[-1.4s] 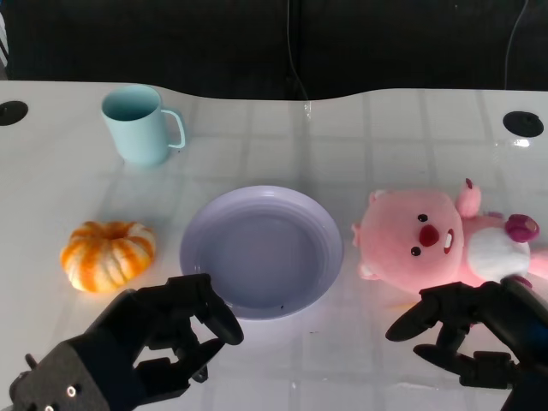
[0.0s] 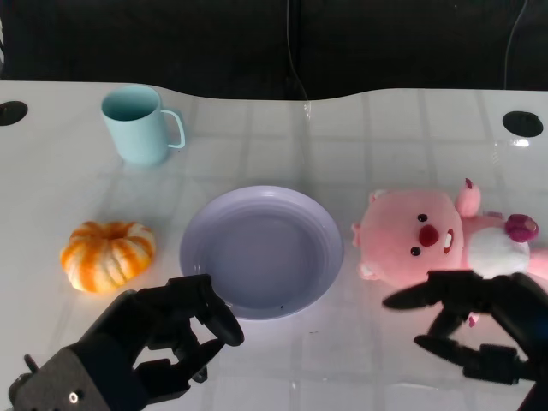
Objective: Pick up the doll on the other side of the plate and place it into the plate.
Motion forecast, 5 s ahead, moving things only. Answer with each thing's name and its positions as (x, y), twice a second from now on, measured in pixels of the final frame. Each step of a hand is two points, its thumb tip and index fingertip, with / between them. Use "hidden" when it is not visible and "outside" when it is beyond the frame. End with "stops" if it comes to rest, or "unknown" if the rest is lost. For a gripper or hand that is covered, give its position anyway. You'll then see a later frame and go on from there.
pink plush doll: (449, 242) (449, 242) (449, 242) (448, 240) (446, 233) (439, 226) (407, 218) (375, 209) (338, 204) (283, 214) (261, 235)
hand on the left: (222, 342)/(239, 342) (220, 346)/(237, 346) (218, 350)/(235, 350) (218, 355)/(234, 355) (219, 362)/(235, 361) (219, 367)/(236, 367) (221, 368)/(238, 368) (222, 369)/(239, 369) (224, 370)/(242, 371) (230, 377)/(248, 378) (235, 380)/(253, 380)
hand on the right: (415, 340)/(384, 303) (440, 321)/(416, 264) (465, 301)/(449, 225) (479, 284)/(469, 202) (477, 271)/(469, 204) (470, 259)/(463, 203) (443, 246)/(430, 191) (417, 234)/(397, 178) (384, 224)/(359, 170) (328, 224)/(302, 175) (306, 235)/(275, 181)

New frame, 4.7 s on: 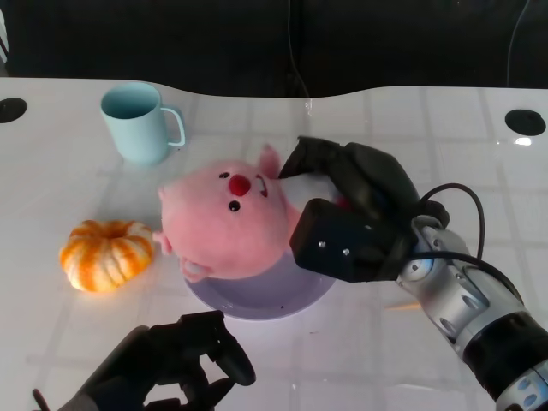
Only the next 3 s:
pink plush doll: (260, 218) (264, 245) (274, 254) (274, 236) stops
hand on the left: (233, 380)/(250, 381) (237, 378)/(254, 379) (242, 374)/(260, 375) (248, 373)/(266, 373) (244, 366)/(262, 365) (227, 363)/(243, 362) (220, 365)/(235, 363)
hand on the right: (305, 224)/(280, 177) (307, 242)/(275, 181) (315, 260)/(285, 173) (350, 276)/(318, 192) (415, 307)/(386, 285) (438, 342)/(412, 350) (433, 354)/(414, 366)

